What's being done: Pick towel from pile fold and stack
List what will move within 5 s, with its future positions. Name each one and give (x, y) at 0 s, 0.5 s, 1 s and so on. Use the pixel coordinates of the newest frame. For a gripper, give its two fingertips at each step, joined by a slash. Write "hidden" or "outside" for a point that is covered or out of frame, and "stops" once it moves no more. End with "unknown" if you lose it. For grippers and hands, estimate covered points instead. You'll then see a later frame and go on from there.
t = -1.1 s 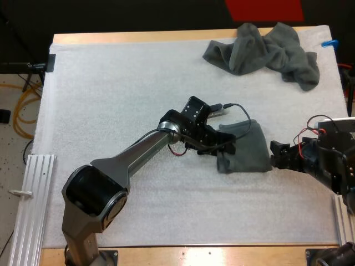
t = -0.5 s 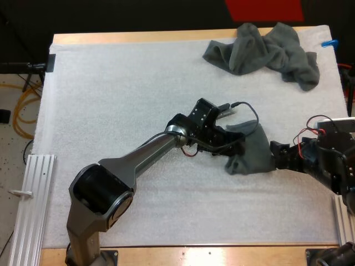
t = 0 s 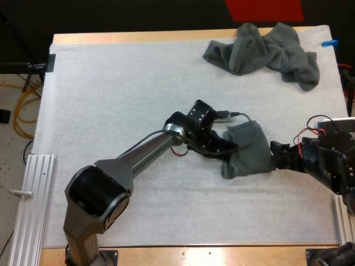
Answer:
folded gray towel: (248, 150) (206, 150) (147, 149) (107, 147) (97, 151) stops
robot's left gripper: (233, 156)/(233, 156) (182, 145)/(182, 145) (124, 140)/(124, 140) (73, 135)/(73, 135) (41, 139)/(64, 138) (63, 110)/(90, 106) (82, 118)/(107, 115) (92, 144)/(115, 141) (71, 120)/(98, 116) (71, 123)/(102, 123) (45, 166)/(82, 168)
robot's right gripper: (273, 147)/(302, 136) (273, 147)/(302, 136) (273, 147)/(302, 135) (273, 147)/(302, 135) (273, 147)/(302, 135) (272, 147)/(301, 135) (272, 147)/(301, 135) (272, 147)/(301, 135) (272, 147)/(301, 135) (321, 132)/outside (347, 168)/outside

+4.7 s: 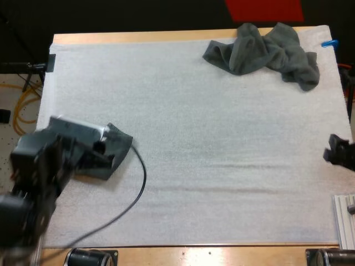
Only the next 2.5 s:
robot's left gripper: (69, 129)/(102, 131) (39, 195)/(76, 197) (47, 232)/(81, 234) (62, 197)/(94, 200) (74, 193)/(104, 197) (74, 193)/(105, 197)
robot's right gripper: (333, 142)/outside (352, 189)/outside (347, 204)/outside (331, 194)/outside (324, 193)/outside (324, 193)/outside

